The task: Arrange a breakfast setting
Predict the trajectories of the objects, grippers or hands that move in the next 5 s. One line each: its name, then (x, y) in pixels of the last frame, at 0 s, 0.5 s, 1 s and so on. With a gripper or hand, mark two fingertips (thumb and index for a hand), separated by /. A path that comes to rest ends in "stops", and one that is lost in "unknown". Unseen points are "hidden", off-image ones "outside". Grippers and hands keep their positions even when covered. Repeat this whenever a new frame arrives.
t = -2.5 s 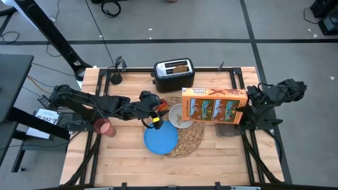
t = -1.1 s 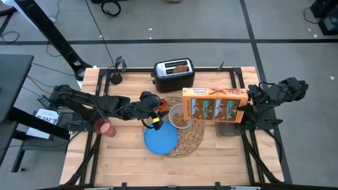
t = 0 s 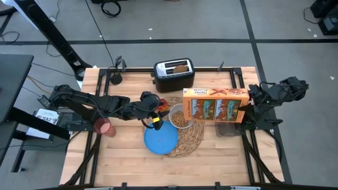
orange cereal box: (215, 105) (215, 105) (216, 105) (216, 105) (216, 105) (218, 104) (220, 102) (220, 100) (222, 95) (235, 65) (228, 51)
robot's left gripper: (165, 104)/(169, 112) (166, 103)/(171, 111) (169, 103)/(173, 111) (175, 106)/(179, 114) (177, 108)/(181, 116) (180, 110)/(183, 116) (185, 95)/(188, 103) (184, 92)/(187, 100) (174, 84)/(177, 92) (166, 77)/(169, 85) (181, 78)/(185, 92)
robot's right gripper: (237, 109)/(236, 102) (237, 109)/(237, 102) (237, 108)/(237, 101) (238, 109)/(237, 102) (238, 109)/(237, 102) (240, 107)/(239, 100) (243, 107)/(241, 100) (244, 105)/(241, 98) (244, 103)/(241, 96) (258, 86)/(251, 78) (249, 84)/(243, 75)

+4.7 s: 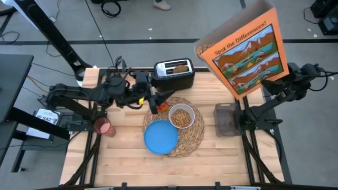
orange cereal box: (243, 51) (219, 51) (196, 53) (182, 56) (168, 59) (173, 72) (178, 81) (179, 82) (187, 77) (202, 71) (217, 64)
robot's left gripper: (171, 80)/(175, 90) (187, 81)/(189, 96) (185, 72)/(187, 88) (183, 70)/(184, 81) (168, 71)/(170, 82) (168, 84)/(168, 94) (170, 87)/(171, 97) (171, 86)/(172, 98) (152, 82)/(154, 96) (124, 81)/(127, 93) (121, 84)/(124, 95)
robot's right gripper: (261, 81)/(254, 73) (241, 87)/(235, 77) (216, 87)/(213, 77) (206, 87)/(204, 76) (210, 94)/(208, 78) (210, 86)/(208, 68) (195, 97)/(192, 78) (187, 95)/(186, 87) (195, 86)/(195, 78) (207, 66)/(211, 62) (215, 71)/(221, 70)

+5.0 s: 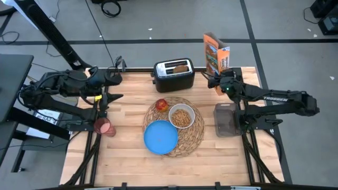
orange cereal box: (217, 64) (226, 63) (226, 63) (225, 64) (223, 65) (221, 66) (220, 68) stops
robot's left gripper: (121, 84)/(124, 95) (124, 88)/(126, 100) (126, 89)/(128, 101) (126, 89)/(129, 100) (127, 88)/(129, 100) (127, 88)/(129, 99) (130, 89)/(132, 100) (136, 88)/(139, 100) (142, 84)/(146, 96) (147, 79)/(151, 90) (132, 79)/(137, 90)
robot's right gripper: (215, 71)/(221, 70) (222, 71)/(228, 71) (217, 71)/(227, 71) (216, 78)/(226, 78) (216, 82)/(225, 81) (213, 86)/(223, 84) (215, 92)/(226, 90) (220, 90)/(230, 86) (227, 82)/(237, 76) (212, 68)/(217, 56) (176, 72)/(180, 60)

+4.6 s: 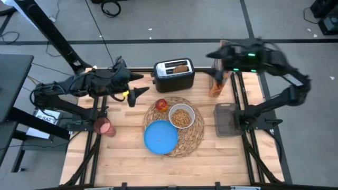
slice of toast: (180, 72) (180, 72) (180, 72) (180, 72) (180, 72) (177, 67) (170, 97) (161, 128) (157, 140) stops
human hand: outside outside (208, 178)/(212, 183) (207, 181)/(212, 185) (206, 186)/(210, 187) outside outside outside outside outside outside
robot's left gripper: (145, 77)/(150, 88) (130, 79)/(135, 90) (130, 85)/(134, 96) (130, 87)/(133, 99) (130, 87)/(133, 99) (130, 86)/(133, 98) (125, 84)/(127, 97) (125, 87)/(127, 100) stops
robot's right gripper: (202, 69)/(207, 56) (174, 72)/(178, 61) (180, 69)/(182, 63) (180, 72)/(181, 66) (179, 72)/(180, 70) (178, 63)/(178, 62) (175, 86)/(175, 86) (159, 135)/(159, 135) stops

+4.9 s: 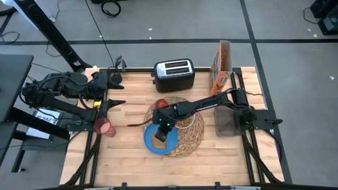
translucent red cup: (105, 127) (105, 127) (105, 127) (105, 127) hidden hidden hidden (139, 130) (142, 129) (146, 127) (148, 127)
robot's left gripper: (125, 88)/(126, 101) (126, 90)/(126, 103) (118, 101)/(118, 113) (106, 119)/(110, 130) (105, 126)/(110, 134) (107, 131)/(107, 132) (112, 133)/(112, 133) (130, 138)/(130, 139) (136, 135)/(136, 136) (141, 132)/(141, 133) (143, 132)/(143, 132)
robot's right gripper: (159, 136)/(159, 135) (158, 135)/(160, 132) (160, 130)/(162, 126) (163, 123)/(165, 118) (167, 128)/(168, 122) (168, 126)/(169, 120) (170, 139)/(171, 132) (157, 142)/(159, 129) (150, 138)/(150, 123) (148, 140)/(147, 125) (150, 142)/(147, 127)

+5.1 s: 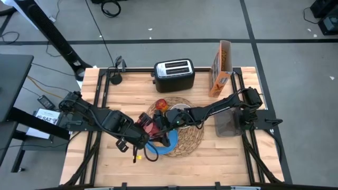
translucent red cup: (149, 127) (149, 128) (155, 126) (178, 117) (197, 109) (205, 100) (204, 95) (202, 92) (203, 91) stops
robot's left gripper: (143, 132)/(143, 133) (144, 132)/(143, 133) (137, 124)/(133, 134) (125, 110)/(125, 121) (139, 112)/(140, 122) (155, 106)/(158, 116) (160, 105)/(162, 114) (159, 109)/(161, 118) (159, 113)/(160, 123) stops
robot's right gripper: (149, 142)/(146, 127) (148, 141)/(146, 127) (152, 142)/(150, 128) (172, 135)/(175, 121) (190, 114)/(198, 105) (196, 104)/(205, 98) (194, 98)/(203, 92) (192, 95)/(202, 90) (192, 92)/(202, 88) (196, 92)/(205, 88) (195, 92)/(204, 87)

